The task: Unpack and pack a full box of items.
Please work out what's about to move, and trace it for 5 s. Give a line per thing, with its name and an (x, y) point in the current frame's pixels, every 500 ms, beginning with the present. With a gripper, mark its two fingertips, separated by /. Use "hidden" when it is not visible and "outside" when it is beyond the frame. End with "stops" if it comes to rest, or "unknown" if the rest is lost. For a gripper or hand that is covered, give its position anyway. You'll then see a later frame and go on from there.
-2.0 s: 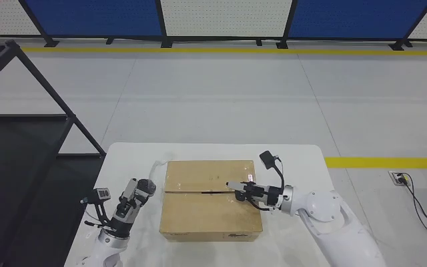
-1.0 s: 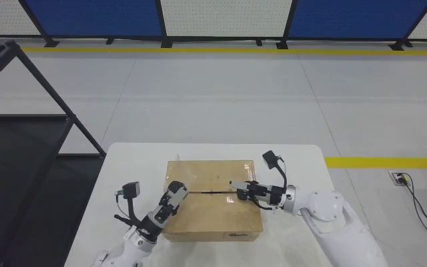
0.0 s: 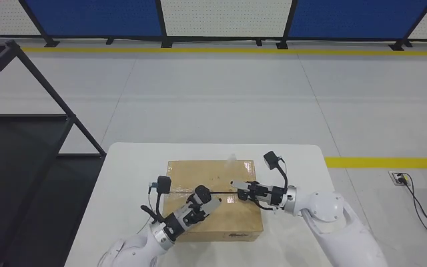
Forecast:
robot's left gripper: (206, 189)/(220, 201) (198, 181)/(207, 193) (149, 206)/(142, 204) (148, 210)/(143, 207) (153, 195)/(141, 175) (167, 189)/(162, 164) (172, 192)/(170, 168) (172, 193)/(168, 169) (170, 187)/(164, 163) (173, 188)/(169, 163) (176, 189)/(172, 164)
robot's right gripper: (232, 182)/(241, 191) (231, 182)/(240, 190) (229, 181)/(238, 189) (229, 183)/(238, 190) (225, 192)/(236, 196) (224, 197)/(235, 200) (217, 198)/(232, 197) (213, 195)/(230, 195) (204, 176)/(222, 182) (203, 155)/(229, 173) (202, 152)/(229, 170)

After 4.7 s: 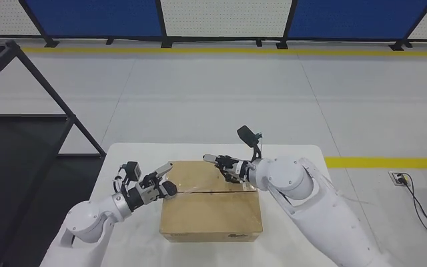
clear tape strip: (198, 184) (198, 184) (198, 184) (199, 184) (199, 184) (200, 184) (202, 185) (205, 186) (207, 188) (208, 190) (210, 191)
robot's left gripper: (174, 188)/(170, 163) (176, 189)/(172, 164) (175, 189)/(171, 165) (176, 189)/(171, 165) (174, 190)/(169, 166) (175, 190)/(170, 166) (177, 189)/(173, 165) (178, 189)/(175, 164) (180, 190)/(177, 165) stops
robot's right gripper: (203, 155)/(229, 173) (200, 150)/(227, 169) (211, 150)/(224, 162) (211, 153)/(224, 166) (216, 157)/(217, 158) (218, 154)/(218, 154) (224, 161)/(224, 161) (228, 168)/(228, 169) (232, 173)/(232, 173) (235, 179)/(235, 179) (243, 176)/(249, 191)

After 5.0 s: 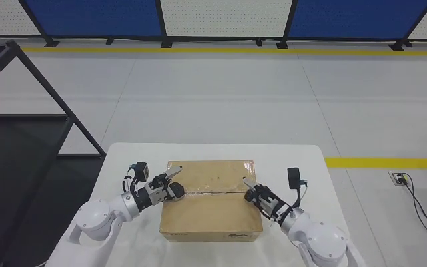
robot's left gripper: (181, 191)/(180, 166) (181, 190)/(180, 165) (180, 192)/(177, 168) (181, 191)/(178, 167) (182, 190)/(179, 165) (182, 190)/(180, 165) (182, 190)/(180, 166) (183, 190)/(181, 166) (181, 188)/(178, 164) (185, 190)/(183, 166) (165, 183)/(151, 162)
robot's right gripper: (243, 176)/(249, 191) (253, 168)/(256, 189) (241, 163)/(246, 183) (212, 156)/(226, 177) (228, 164)/(241, 187) (229, 162)/(235, 184) (206, 166)/(218, 188) (237, 161)/(242, 185) (250, 160)/(250, 184) (245, 163)/(247, 187) (233, 162)/(237, 184)

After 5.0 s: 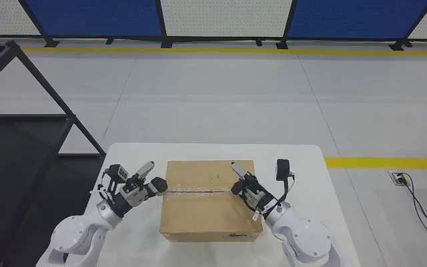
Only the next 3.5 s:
robot's left gripper: (165, 183)/(151, 162) (123, 184)/(79, 178) (119, 180)/(73, 174) (114, 178)/(64, 172) stops
robot's right gripper: (233, 162)/(237, 184) (179, 155)/(190, 182) (170, 166)/(185, 190) (172, 164)/(186, 189) (206, 162)/(211, 188) (230, 160)/(229, 185) (306, 158)/(279, 177) (313, 161)/(283, 178)

